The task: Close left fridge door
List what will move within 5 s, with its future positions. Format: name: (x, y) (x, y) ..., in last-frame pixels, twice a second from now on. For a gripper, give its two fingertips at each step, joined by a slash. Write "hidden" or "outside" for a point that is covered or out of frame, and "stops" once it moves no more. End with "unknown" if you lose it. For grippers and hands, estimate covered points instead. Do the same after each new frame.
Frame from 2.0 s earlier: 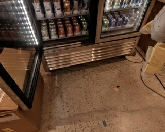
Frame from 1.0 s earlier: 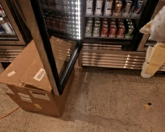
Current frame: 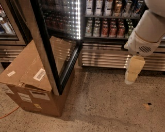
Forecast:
steel-framed glass fridge door: (54, 36) (54, 36) (54, 36) (54, 36) (54, 36) (54, 36) (67, 35) (85, 35) (102, 34) (102, 35) (127, 37)
gripper: (129, 83)/(128, 81) (126, 85)/(124, 84) (123, 88)/(122, 86) (118, 91)/(117, 90) (117, 93)/(115, 92) (107, 97)/(106, 96) (102, 100)/(101, 98) (100, 101)/(100, 99) stops

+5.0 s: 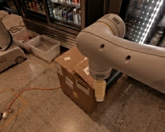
steel-framed glass fridge door: (127, 37) (146, 47) (147, 50) stops
gripper: (100, 101)/(100, 99) (99, 101)/(99, 99) (99, 101)/(99, 99) (99, 93)/(99, 91) (98, 84)/(98, 83) (98, 80)/(98, 78) (99, 81)/(99, 80) (101, 85)/(100, 84) (101, 85)/(100, 84) (100, 83)/(100, 82) (97, 73)/(97, 72)

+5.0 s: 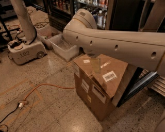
steel-framed glass fridge door: (147, 50) (135, 42) (129, 40) (126, 40) (123, 41) (113, 34) (104, 38) (105, 40) (107, 43) (108, 45) (107, 46)
gripper: (97, 73)/(97, 72) (97, 73)/(97, 72) (99, 69)/(99, 68) (101, 64)/(101, 62) (102, 59)/(103, 56) (102, 60)/(102, 57) (102, 61)/(102, 57) stops

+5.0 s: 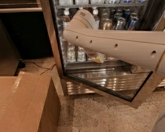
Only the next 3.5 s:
steel-framed glass fridge door: (107, 46) (104, 46) (100, 44) (97, 42) (96, 39) (97, 36) stops

